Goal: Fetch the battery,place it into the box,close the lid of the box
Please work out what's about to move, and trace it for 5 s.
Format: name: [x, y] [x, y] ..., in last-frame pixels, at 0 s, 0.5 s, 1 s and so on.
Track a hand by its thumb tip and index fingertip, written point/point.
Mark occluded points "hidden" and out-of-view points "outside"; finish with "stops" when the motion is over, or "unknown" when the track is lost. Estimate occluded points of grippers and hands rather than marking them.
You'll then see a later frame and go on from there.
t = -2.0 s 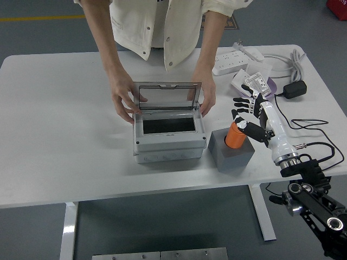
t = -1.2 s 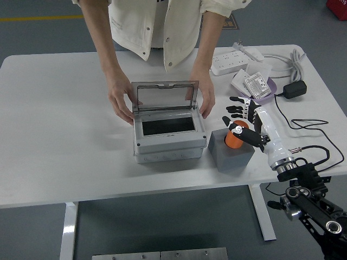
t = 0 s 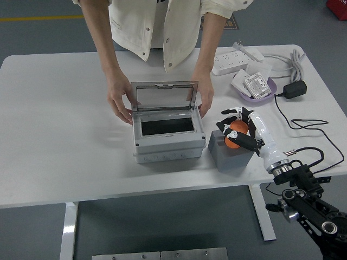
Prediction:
orange cylindrical battery: [236, 134] [236, 134] [235, 135] [235, 135] [236, 136] [236, 136] [235, 132] [232, 117] [212, 108] [188, 108] [172, 111]
white and black robot hand: [217, 123]/[221, 113] [216, 126]/[222, 109] [215, 130]/[222, 112] [218, 128]/[223, 113] [224, 129]/[222, 123] [223, 129]/[221, 123] [220, 121]/[217, 115] [213, 109]/[210, 104] [192, 108]/[188, 103] [168, 112]/[164, 106] [152, 115]/[148, 109]
human hand on the left: [140, 104]/[132, 119] [139, 103]/[132, 120] [139, 100]/[135, 109] [132, 104]/[135, 109] [134, 104]/[132, 110] [139, 105]/[133, 105] [140, 105]/[133, 103] stops
human hand on the right: [188, 100]/[200, 113] [188, 100]/[199, 113] [185, 98]/[193, 108] [190, 99]/[193, 109] [190, 100]/[197, 107] [187, 103]/[196, 101] stops

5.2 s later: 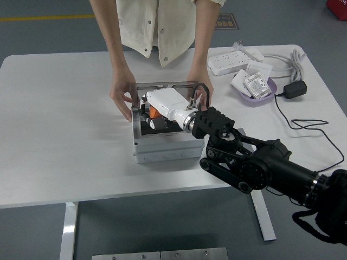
orange cylindrical battery: [165, 112] [165, 120] [171, 123] [175, 125] stops
transparent hinged box lid: [165, 97] [165, 97] [165, 97] [165, 97] [165, 97] [165, 97] [165, 97] [165, 98] [165, 102] [166, 115] [166, 123]
white and black robot hand: [146, 117]/[142, 110] [145, 125]/[141, 117] [138, 127]/[139, 114] [132, 119]/[138, 104] [131, 95]/[138, 81] [141, 79]/[149, 68] [147, 79]/[155, 70] [150, 91]/[158, 81] [150, 104]/[160, 94] [148, 116]/[161, 106] [154, 118]/[168, 109]
human hand on the right: [188, 101]/[196, 101] [188, 101]/[197, 101] [188, 101]/[197, 102] [200, 96]/[208, 110] [200, 112]/[211, 125] [197, 110]/[203, 118] [191, 104]/[198, 108] [185, 102]/[197, 103] stops

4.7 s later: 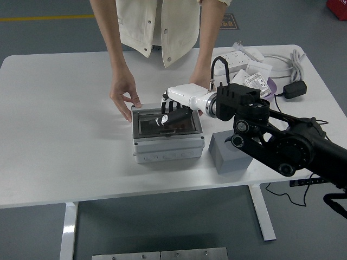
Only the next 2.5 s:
white and black robot hand: [150, 122]/[163, 113] [157, 114]/[171, 107] [187, 78]/[194, 75] [232, 70]/[228, 68] [260, 83]/[253, 83] [247, 96]/[243, 95]
human hand on the left: [139, 106]/[133, 101] [139, 106]/[133, 102] [139, 106]/[132, 104] [139, 107]/[131, 106] [144, 107]/[128, 118] [146, 107]/[131, 131]
human hand on the right: [186, 102]/[198, 106] [185, 102]/[197, 105] [185, 102]/[197, 103] [185, 102]/[196, 102] [184, 102]/[200, 112] [178, 104]/[202, 120]

